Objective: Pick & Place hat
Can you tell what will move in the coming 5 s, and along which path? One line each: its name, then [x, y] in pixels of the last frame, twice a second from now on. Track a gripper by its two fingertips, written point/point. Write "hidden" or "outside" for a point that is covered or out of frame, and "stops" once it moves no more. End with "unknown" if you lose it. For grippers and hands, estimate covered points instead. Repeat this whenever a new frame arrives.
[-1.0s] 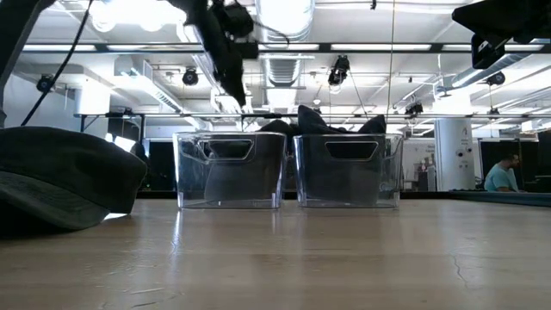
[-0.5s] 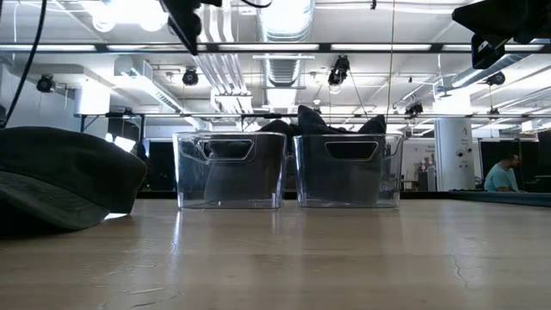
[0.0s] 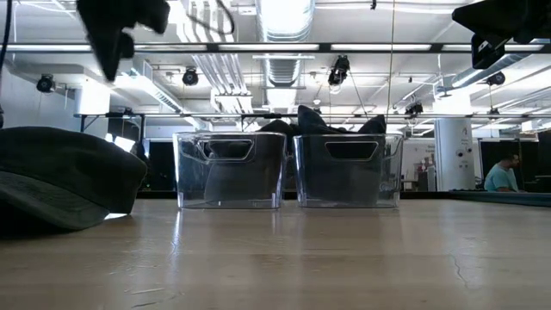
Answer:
dark baseball cap: [60, 179] [60, 179] [60, 179] [69, 160] [84, 128] [99, 96] [161, 90] [222, 83] [230, 100] [238, 117] [246, 134]
robot's left gripper: [125, 72]/[123, 59] [93, 112]/[91, 94] [51, 119]/[44, 93] [50, 150]/[40, 124] [59, 151]/[58, 149] [96, 54]/[96, 54] [186, 15]/[186, 15] [215, 59]/[215, 59] [236, 78]/[236, 78] [251, 108]/[251, 108] [253, 129]/[253, 130]
robot's right gripper: [453, 15]/[453, 15] [453, 15]/[453, 15] [453, 15]/[453, 15] [453, 15]/[453, 15] [453, 15]/[453, 15] [453, 15]/[453, 15] [454, 14]/[454, 14] [459, 33]/[459, 33] [451, 60]/[451, 60] [443, 68]/[443, 68] [441, 72]/[441, 72]

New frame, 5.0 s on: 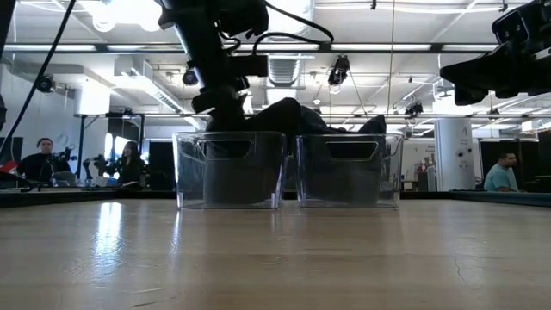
robot's left gripper: [253, 129]/[253, 130] [261, 112]/[262, 114] [266, 77]/[267, 80] outside outside outside [157, 89]/[157, 89] [146, 138]/[146, 138] [138, 105]/[138, 105] [131, 66]/[131, 66] [133, 72]/[133, 72]

